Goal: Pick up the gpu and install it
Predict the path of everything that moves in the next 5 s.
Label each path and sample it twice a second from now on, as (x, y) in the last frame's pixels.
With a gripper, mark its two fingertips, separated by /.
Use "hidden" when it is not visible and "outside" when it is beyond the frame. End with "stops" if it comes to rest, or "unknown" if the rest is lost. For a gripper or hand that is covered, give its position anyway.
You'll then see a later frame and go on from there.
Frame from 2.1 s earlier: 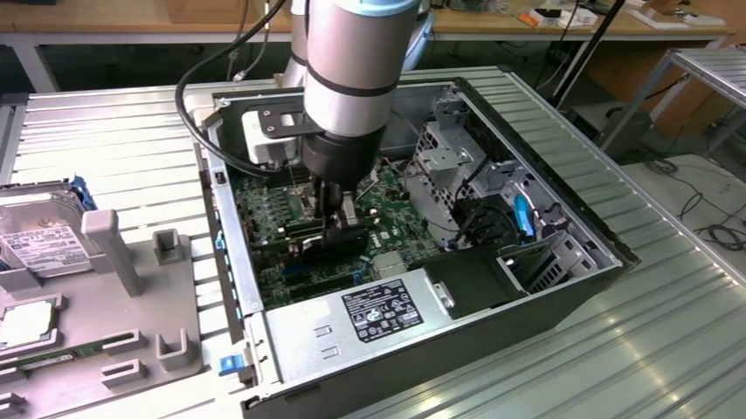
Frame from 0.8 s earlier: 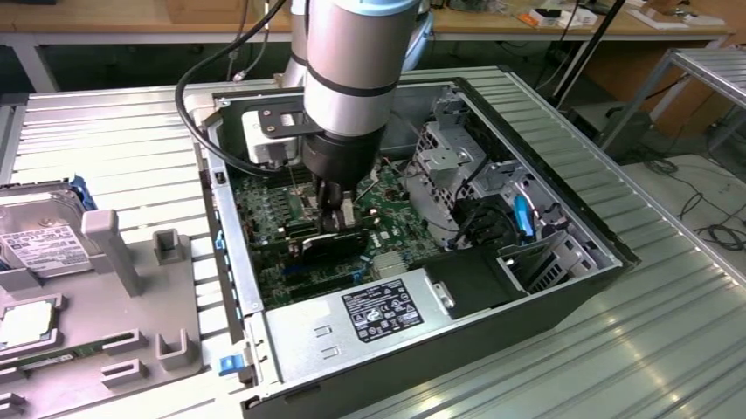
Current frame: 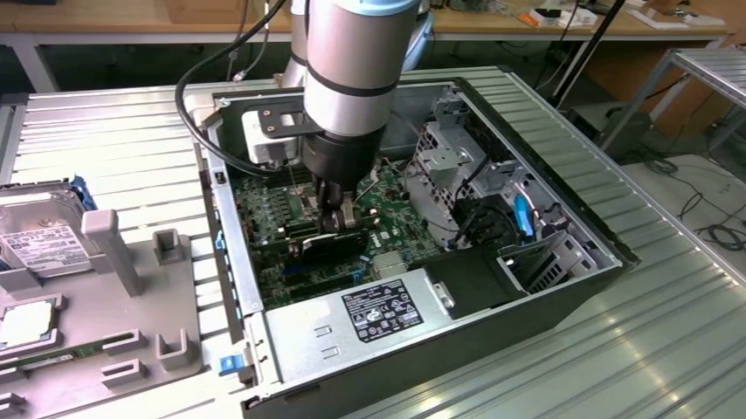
gripper: (326, 228)/(327, 228) (326, 229)/(326, 230) (317, 234)/(317, 234) (310, 230)/(310, 231) (309, 233)/(309, 233) (309, 231)/(309, 231) (305, 225)/(305, 226) (295, 227)/(295, 227) (286, 227)/(286, 228) (276, 229)/(276, 229) (266, 229)/(266, 230)

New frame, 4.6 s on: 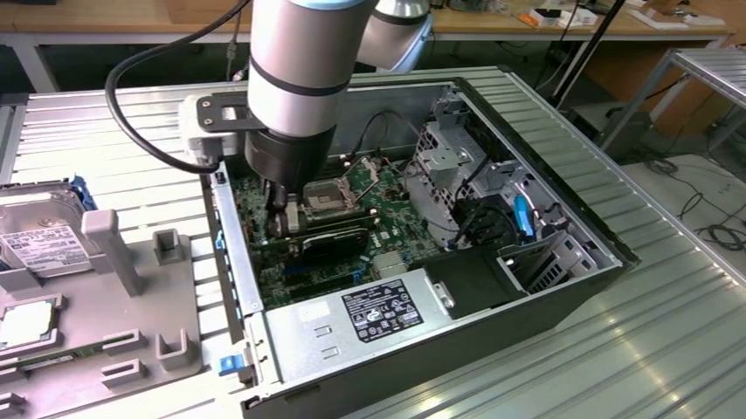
gripper: (274, 229)/(274, 229) (265, 229)/(265, 229) (257, 226)/(257, 227) (255, 227)/(255, 227) stops

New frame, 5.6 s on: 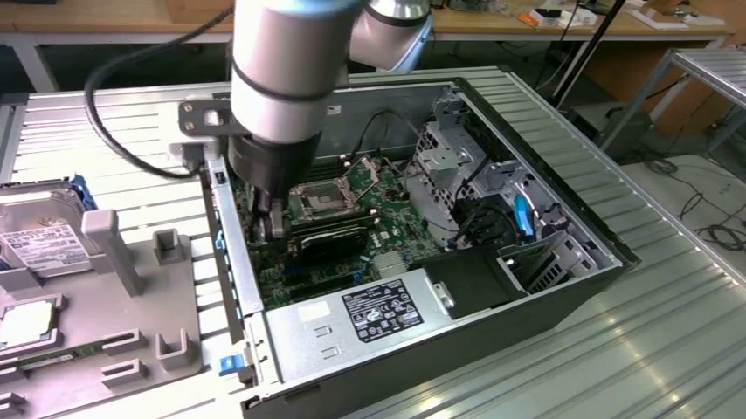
gripper: (260, 231)/(260, 231) (274, 226)/(274, 227) (295, 222)/(295, 222) (312, 220)/(313, 220) (313, 227)/(313, 227) (314, 233)/(314, 234) (314, 235)/(314, 235) (315, 225)/(315, 225) (316, 209)/(316, 209) stops

